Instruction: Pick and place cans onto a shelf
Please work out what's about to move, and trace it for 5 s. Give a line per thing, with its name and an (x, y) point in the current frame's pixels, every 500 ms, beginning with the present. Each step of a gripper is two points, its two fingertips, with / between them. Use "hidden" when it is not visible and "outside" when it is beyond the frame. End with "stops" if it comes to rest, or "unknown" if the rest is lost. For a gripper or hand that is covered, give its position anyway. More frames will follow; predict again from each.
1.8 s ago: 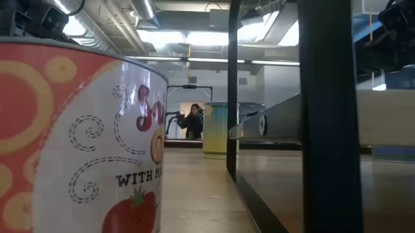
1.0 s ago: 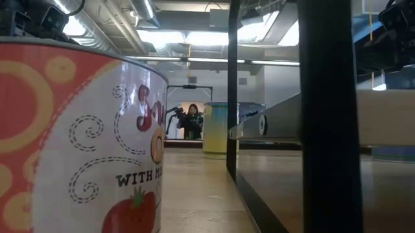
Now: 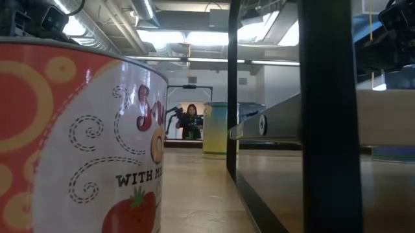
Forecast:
robot's left gripper: (100, 54)/(100, 54) (108, 57)/(108, 57) (108, 31)/(108, 31) (117, 28)/(117, 28) (102, 46)/(102, 46) (91, 47)/(91, 47) (73, 44)/(75, 43) (57, 58)/(61, 58) (31, 84)/(36, 84) (40, 89)/(44, 89) (39, 98)/(43, 99)
robot's right gripper: (337, 60)/(337, 60) (337, 55)/(337, 55) (334, 38)/(333, 38) (333, 16)/(333, 16) (326, 13)/(326, 13) (330, 7)/(329, 7) (329, 7)/(329, 7) (332, 4)/(331, 4) stops

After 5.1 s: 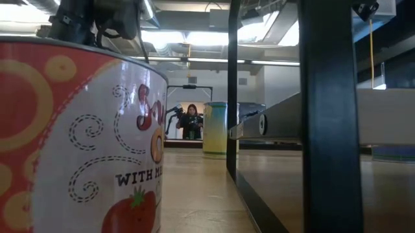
blue and cream tomato can: hidden hidden hidden (109, 56) (132, 57) (169, 58) (207, 59) (216, 74) (207, 100) (198, 126) (194, 131)
robot's left gripper: (39, 99)/(42, 101) (32, 98)/(33, 99) (36, 93)/(36, 93) (81, 51)/(81, 51) (139, 18)/(139, 18) (203, 4)/(203, 4) (218, 29)/(218, 28) (209, 61)/(209, 61) (201, 97)/(201, 97) (196, 111)/(196, 111) (194, 111)/(194, 112)
robot's right gripper: (332, 3)/(332, 4) (331, 0)/(331, 1) outside outside outside (329, 11)/(329, 12) stops

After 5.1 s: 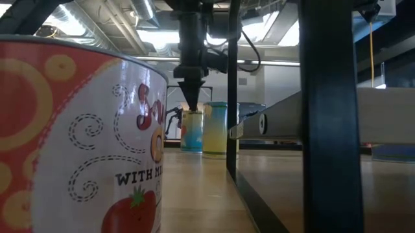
robot's left gripper: (194, 109)/(193, 110) (216, 60)/(217, 60) (199, 14)/(200, 12) outside outside stops
robot's right gripper: (328, 13)/(328, 14) (323, 9)/(323, 10) outside (268, 22)/(268, 23) (247, 52)/(246, 54) (244, 78)/(238, 80) (234, 90)/(226, 91) (236, 98)/(227, 99) (230, 98)/(223, 99) (229, 105)/(221, 106) (223, 107)/(218, 108)

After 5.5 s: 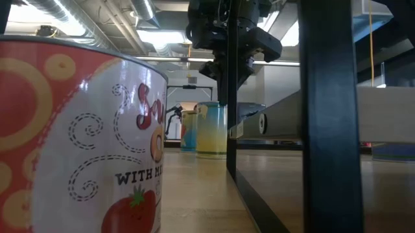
yellow and blue can with green stripe: (215, 130) (225, 116) (236, 87) (259, 70) (274, 44) (299, 25) (344, 15) (364, 23) (369, 28) (370, 33) (370, 34)
robot's right gripper: (221, 108)/(220, 108) (224, 88)/(224, 88) (240, 56)/(240, 56) (258, 38)/(258, 38) (290, 0)/(290, 0) outside outside outside outside outside outside

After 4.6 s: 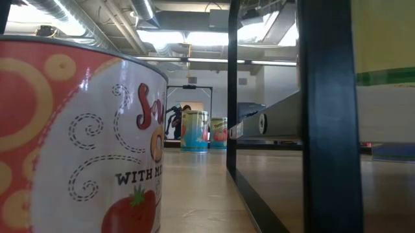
robot's left gripper: outside outside outside outside (187, 37)/(186, 36) (191, 59)/(191, 58) (175, 96)/(173, 95) (190, 98)/(188, 98) (193, 110)/(191, 110) (196, 113)/(194, 112) (193, 117)/(192, 116)

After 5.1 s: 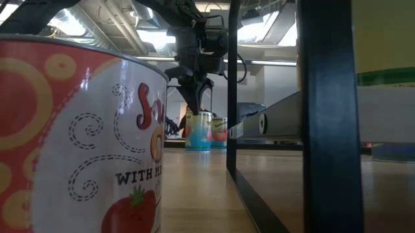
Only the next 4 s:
blue and cream tomato can: (198, 131) (205, 121) (230, 79) (258, 43) (280, 16) (289, 18) (290, 42) (289, 57) (287, 60)
yellow and blue can with green stripe: (370, 34) (370, 34) (370, 34) (370, 34) (370, 34) (370, 34) (370, 34) (355, 34) (350, 34)
black metal and wood shelf: (327, 113) (327, 113) (327, 113) (327, 113) (327, 113) (327, 113) (327, 113) (313, 113) (309, 113)
robot's left gripper: (192, 117)/(192, 117) (201, 104)/(201, 104) (227, 54)/(227, 54) (250, 9)/(250, 9) outside outside outside (273, 9)/(273, 9) (273, 4)/(273, 4)

